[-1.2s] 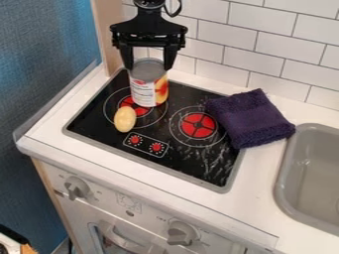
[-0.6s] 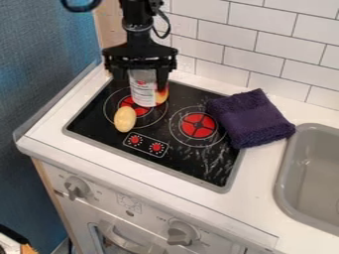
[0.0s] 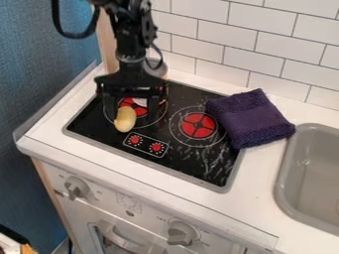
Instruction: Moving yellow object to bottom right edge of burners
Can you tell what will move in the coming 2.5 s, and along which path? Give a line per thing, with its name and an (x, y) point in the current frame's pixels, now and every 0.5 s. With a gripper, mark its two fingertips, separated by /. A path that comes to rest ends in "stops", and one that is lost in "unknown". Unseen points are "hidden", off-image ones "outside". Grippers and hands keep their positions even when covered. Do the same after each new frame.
yellow potato: (125, 119) (127, 119) (129, 110) (158, 114) (185, 139) (202, 162)
black robot gripper: (113, 120)/(151, 120) (111, 128)/(145, 130) (114, 119)/(144, 120) (142, 122)/(173, 125) (168, 147)/(199, 154) (185, 169)/(216, 180)

